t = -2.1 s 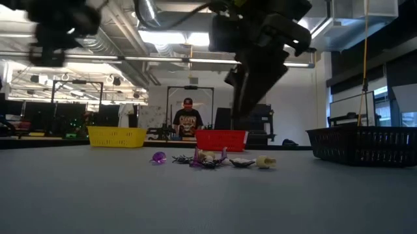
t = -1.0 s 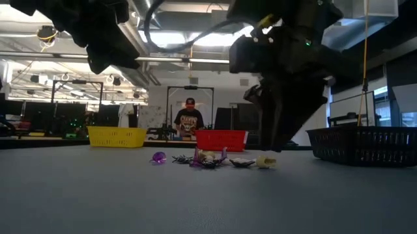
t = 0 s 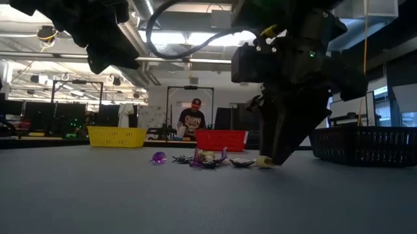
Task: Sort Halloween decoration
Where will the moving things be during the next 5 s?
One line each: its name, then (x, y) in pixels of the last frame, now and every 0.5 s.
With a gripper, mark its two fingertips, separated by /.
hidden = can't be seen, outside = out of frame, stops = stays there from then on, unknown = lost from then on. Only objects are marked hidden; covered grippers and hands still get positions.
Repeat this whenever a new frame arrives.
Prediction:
cream toy skull: (265, 162) (261, 162) (257, 161) (255, 161) (254, 161) (253, 161) (251, 161) (251, 161) (251, 161) (250, 161) (244, 161)
black and silver toy spider: (242, 163) (238, 163) (235, 163) (233, 162) (232, 162) (231, 162) (230, 162) (230, 162) (230, 162) (229, 163) (224, 162)
robot's right gripper: (275, 163)/(264, 162) (277, 167)/(266, 166) (272, 167)/(270, 167) (271, 167)/(270, 166) (270, 166)/(270, 166) (271, 166)/(269, 166) (266, 163)/(258, 163) (257, 160)/(249, 159) (259, 161)/(251, 160) (258, 176)/(250, 174) (251, 172)/(248, 171)

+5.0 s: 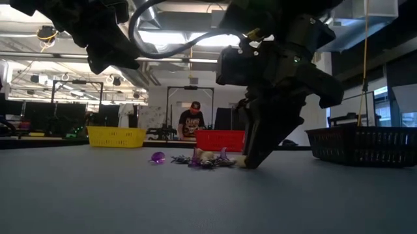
cream toy skull: (244, 161) (227, 143) (194, 92) (167, 70) (161, 66) (158, 64) stops
cream toy skull: (199, 155) (184, 159) stops
robot's left gripper: (138, 66)/(137, 57) (138, 65)/(136, 58) (139, 64)/(135, 59) (154, 56)/(151, 49) (157, 66)/(156, 62) (157, 66)/(156, 62) (156, 66)/(156, 62) (156, 66)/(156, 64) (156, 65)/(156, 64) (156, 65)/(156, 63) (158, 64)/(157, 59)
robot's right gripper: (251, 172)/(248, 171) (232, 146)/(230, 146) (197, 97)/(196, 96) (168, 74)/(169, 74) (163, 70)/(164, 69) (159, 65)/(160, 65) (159, 65)/(160, 65) (159, 65)/(160, 65) (159, 65)/(160, 65) (158, 64)/(159, 64) (157, 63)/(157, 63)

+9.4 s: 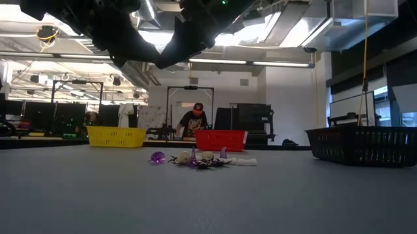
cream toy skull: (156, 60) (157, 61) (157, 61) (158, 62) (160, 66) (161, 73) (161, 81) hidden hidden hidden hidden
robot's left gripper: (158, 59)/(158, 57) (159, 59)/(158, 57) (159, 59)/(158, 58) (159, 60)/(159, 58) (161, 63)/(161, 61) (161, 72)/(162, 71) (153, 85)/(155, 85) (123, 104)/(124, 105) (115, 107)/(117, 108) (111, 108)/(114, 109) (119, 108)/(124, 110)
robot's right gripper: (158, 65)/(160, 66) (156, 64)/(160, 65) (157, 65)/(161, 66) (162, 69)/(167, 67) (168, 75)/(172, 72) (176, 83)/(179, 79) (176, 83)/(179, 79) (179, 85)/(181, 81) (179, 85)/(181, 81) (179, 85)/(181, 81) (191, 94)/(191, 89)

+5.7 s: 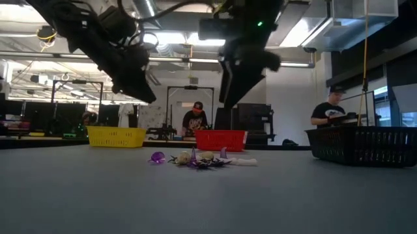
robot's left gripper: (152, 101)/(155, 99) (160, 93)/(161, 90) (161, 86)/(161, 82) (169, 76)/(169, 72) (169, 75)/(169, 71) (169, 75)/(169, 71) (169, 75)/(169, 71) (170, 75)/(170, 71) (170, 74)/(170, 71) (170, 74)/(170, 71) (173, 65)/(173, 60)
robot's right gripper: (227, 108)/(222, 102) (268, 102)/(258, 97) (315, 110)/(300, 101) (275, 81)/(267, 85) (258, 115)/(252, 115) (255, 159)/(250, 155) (252, 167)/(247, 163) stops

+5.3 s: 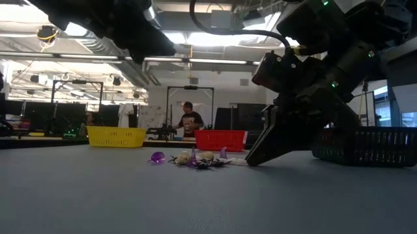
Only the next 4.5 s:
white toy ghost: (245, 162) (231, 131) (205, 83) (189, 58) (187, 50) (185, 45) (185, 44) stops
robot's left gripper: (174, 51)/(172, 45) (172, 31)/(168, 23) (179, 35)/(175, 27) (180, 54)/(179, 43) (181, 54)/(182, 42) (182, 52)/(183, 40) (182, 52)/(183, 40) (184, 44)/(184, 37) stops
robot's right gripper: (250, 165)/(249, 165) (243, 138)/(243, 138) (203, 78)/(203, 79) (194, 61)/(195, 61) (190, 49)/(190, 49) (190, 49)/(190, 48) (189, 46)/(189, 45) (189, 46)/(189, 46) (189, 43)/(189, 43) (188, 43)/(189, 42)

